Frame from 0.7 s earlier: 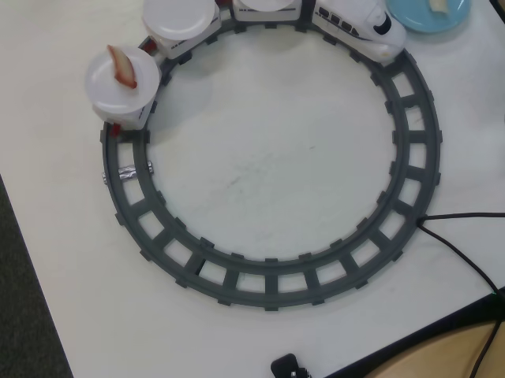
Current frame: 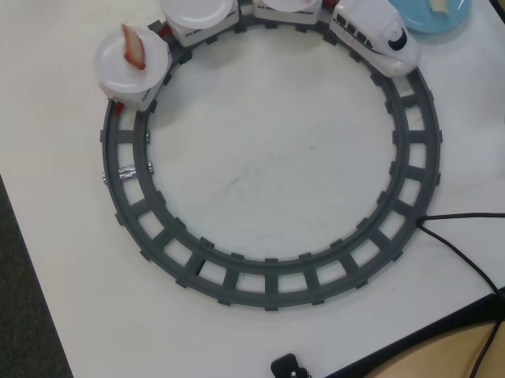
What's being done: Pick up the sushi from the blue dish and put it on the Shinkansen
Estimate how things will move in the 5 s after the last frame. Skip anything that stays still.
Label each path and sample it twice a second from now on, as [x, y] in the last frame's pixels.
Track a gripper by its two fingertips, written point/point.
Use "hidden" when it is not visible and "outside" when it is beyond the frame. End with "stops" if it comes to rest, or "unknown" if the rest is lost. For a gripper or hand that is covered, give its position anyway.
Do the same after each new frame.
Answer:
white squid sushi: [438, 2] [438, 2] [438, 2] [438, 2] [438, 2] [438, 2] hidden hidden hidden [425, 47] [427, 60]
white Shinkansen toy locomotive: [376, 35] [385, 44] [393, 53] [401, 65] [408, 77] [414, 89] [418, 104] [422, 119] [424, 134] [425, 150] [423, 164]
train car with white plate: [288, 3] [302, 5] [315, 8] [329, 11] [342, 14] [355, 19] [368, 25] [381, 32] [391, 43] [401, 53] [409, 65]
train car with white plate: [200, 12] [214, 9] [228, 6] [242, 5] [256, 3] [270, 3] [284, 3] [298, 4] [313, 6] [327, 9] [340, 12]
train car with white plate: [133, 67] [142, 56] [151, 46] [162, 36] [173, 27] [184, 19] [197, 14] [210, 9] [225, 7] [239, 4] [253, 2]
red tuna sushi: hidden hidden [332, 1] [344, 3] [356, 5] [369, 9] [381, 16] [393, 24] [402, 36] [410, 49] [417, 63]
red-edged cream sushi: [133, 46] [142, 35] [152, 24] [163, 17] [173, 9] [185, 3] [197, 2] [209, 0] hidden hidden hidden
white robot gripper: outside outside outside outside outside outside outside outside outside [406, 45]/[434, 54] [410, 57]/[436, 67]

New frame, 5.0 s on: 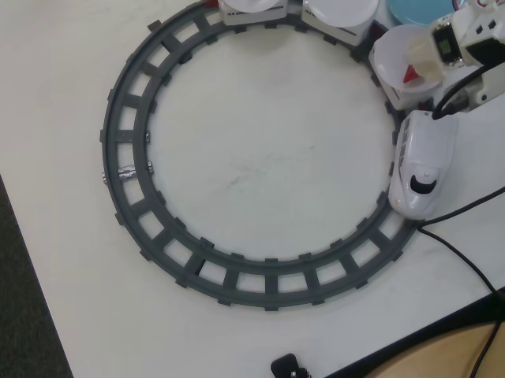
white squid sushi: [427, 60] [425, 61] [423, 62] [422, 61] [423, 57] [426, 57] [426, 68] [426, 79] [432, 88] [438, 101] [440, 113]
white Shinkansen toy locomotive: [423, 164] [419, 177] [415, 191] [409, 204] [400, 217] [389, 229] [378, 239] [368, 250] [354, 258] [339, 266] [327, 271]
train car with white plate: [409, 65] [415, 78] [422, 92] [427, 105] [430, 120] [431, 134] [429, 148] [428, 162] [423, 178] [418, 192] [413, 202]
train car with white plate: [340, 12] [353, 17] [366, 23] [377, 30] [388, 38] [398, 50] [406, 61] [413, 73] [420, 86] [425, 100] [428, 110]
train car with white plate: [253, 2] [267, 2] [281, 2] [294, 3] [308, 5] [321, 8] [335, 11] [348, 14] [361, 20] [374, 27] [383, 34]
red tuna sushi: [417, 63] [423, 77] [429, 90] [432, 105] [434, 120] [435, 135] [433, 150] [432, 165] [426, 180] [419, 195] [413, 206]
red-edged cream sushi: hidden hidden hidden hidden hidden hidden hidden [358, 2] [373, 8] [385, 17] [394, 24]
white robot gripper: [410, 57]/[436, 67] [406, 58]/[435, 68] [403, 60]/[433, 70] [403, 62]/[433, 69] [405, 59]/[434, 64] [410, 58]/[437, 64] [410, 66]/[437, 74] [410, 74]/[437, 84] [413, 79]/[443, 91] [406, 84]/[450, 98] outside

